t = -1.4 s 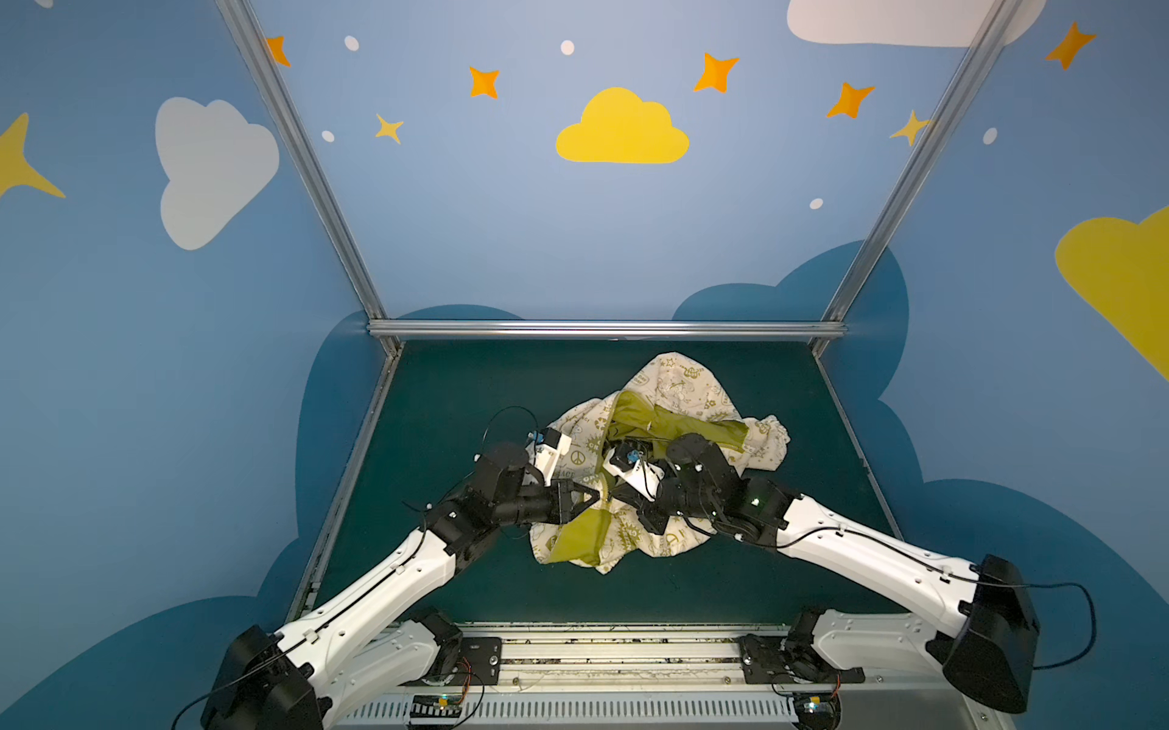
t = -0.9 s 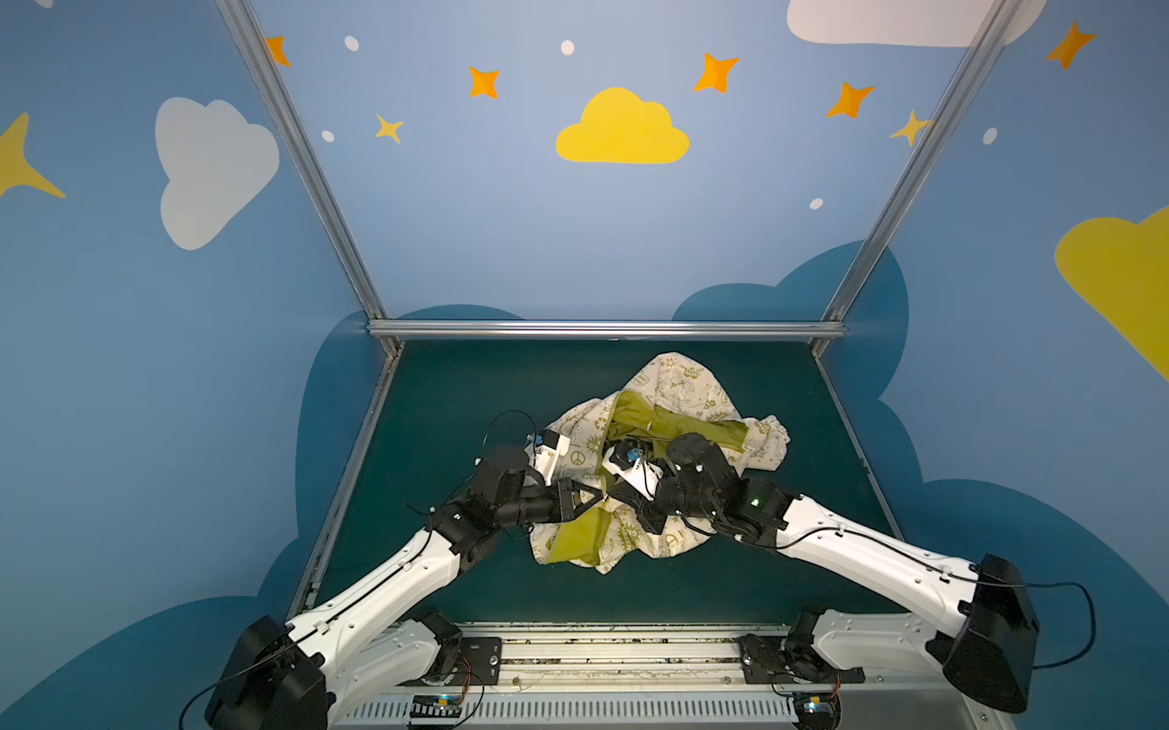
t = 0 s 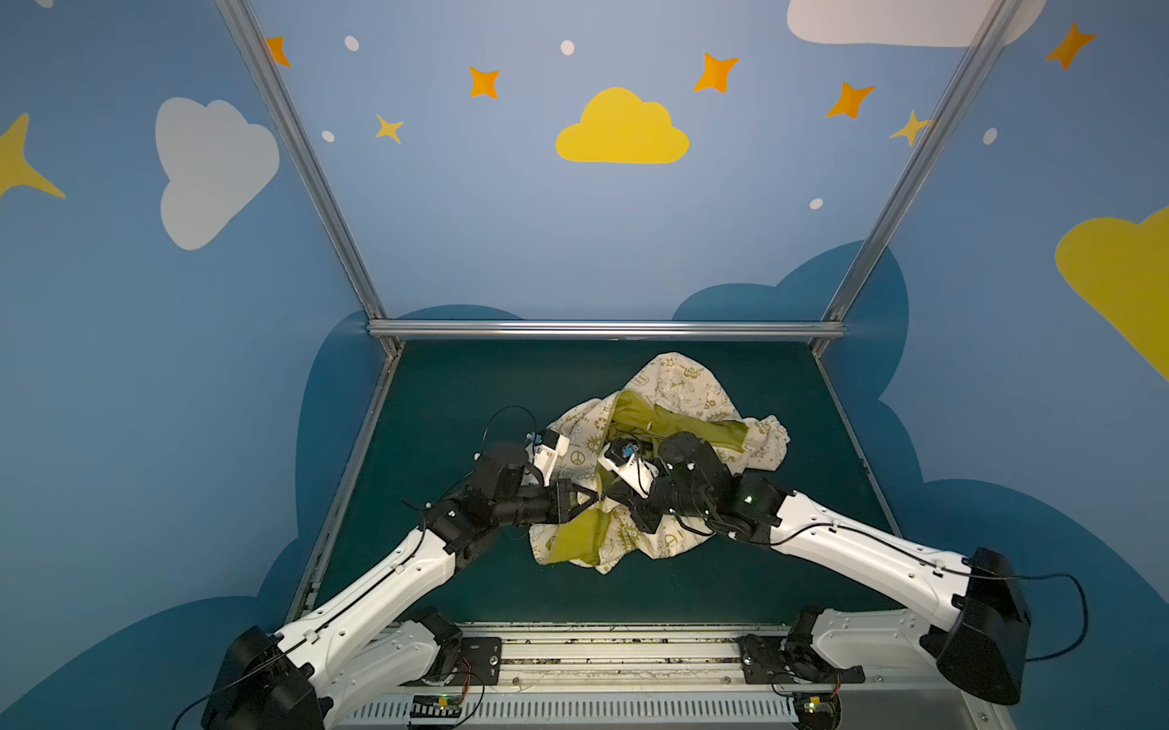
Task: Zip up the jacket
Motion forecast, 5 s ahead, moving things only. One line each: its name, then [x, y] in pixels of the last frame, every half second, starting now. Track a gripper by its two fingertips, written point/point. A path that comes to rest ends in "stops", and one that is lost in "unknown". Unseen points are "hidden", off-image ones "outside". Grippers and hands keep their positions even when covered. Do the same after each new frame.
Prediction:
cream printed jacket with green lining: [652, 458] [652, 458] [652, 458] [652, 458] [647, 460] [638, 453] [624, 430] [643, 475] [645, 486] stops
robot's left gripper: [596, 498]/[596, 498] [597, 495]/[599, 495] [594, 495]/[594, 495] [590, 499]/[590, 499] [598, 484]/[598, 484] [544, 445]/[544, 445] [499, 397]/[499, 397] [503, 513]/[503, 513] [480, 499]/[494, 512] [445, 442]/[490, 456] [441, 453]/[485, 451]
robot's right gripper: [609, 489]/[609, 489] [611, 487]/[611, 487] [609, 482]/[609, 482] [612, 474]/[612, 474] [626, 428]/[626, 428] [686, 358]/[686, 358] [736, 368]/[736, 368] [760, 512]/[760, 512] [794, 518]/[820, 537] [802, 467]/[849, 494] [772, 457]/[820, 470]

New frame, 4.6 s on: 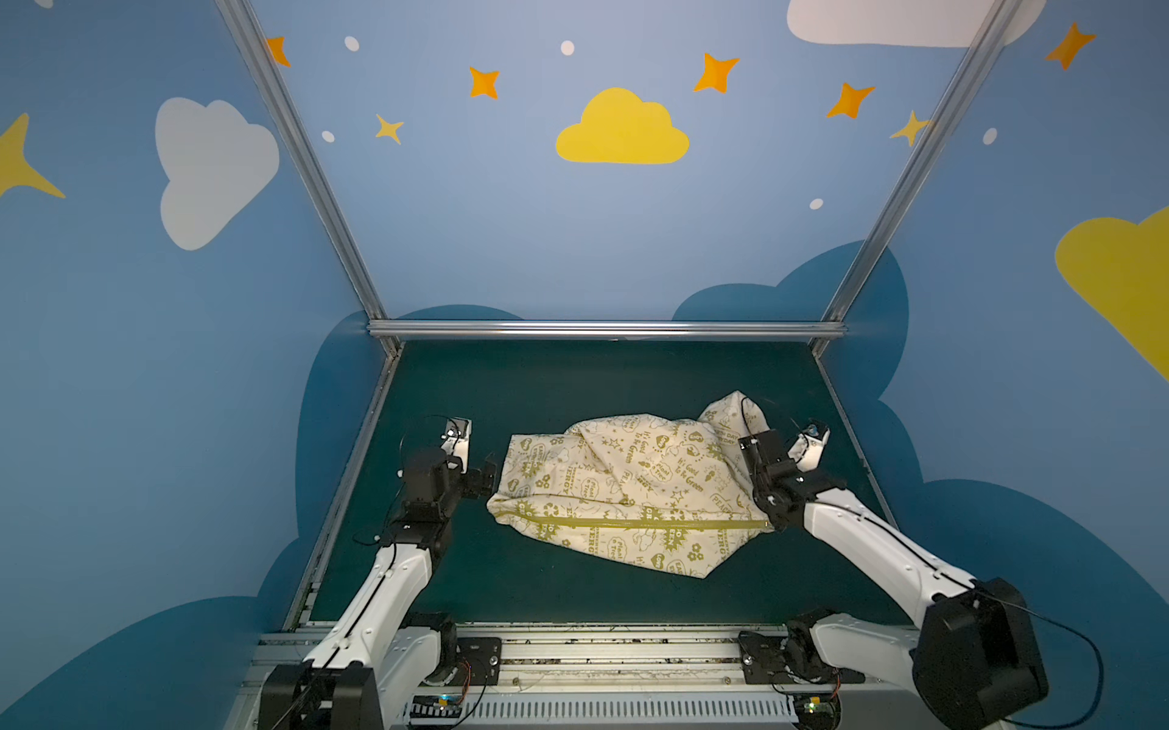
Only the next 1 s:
robot's right gripper: [790, 460]/[838, 482] [772, 455]/[819, 468] [757, 441]/[802, 449]

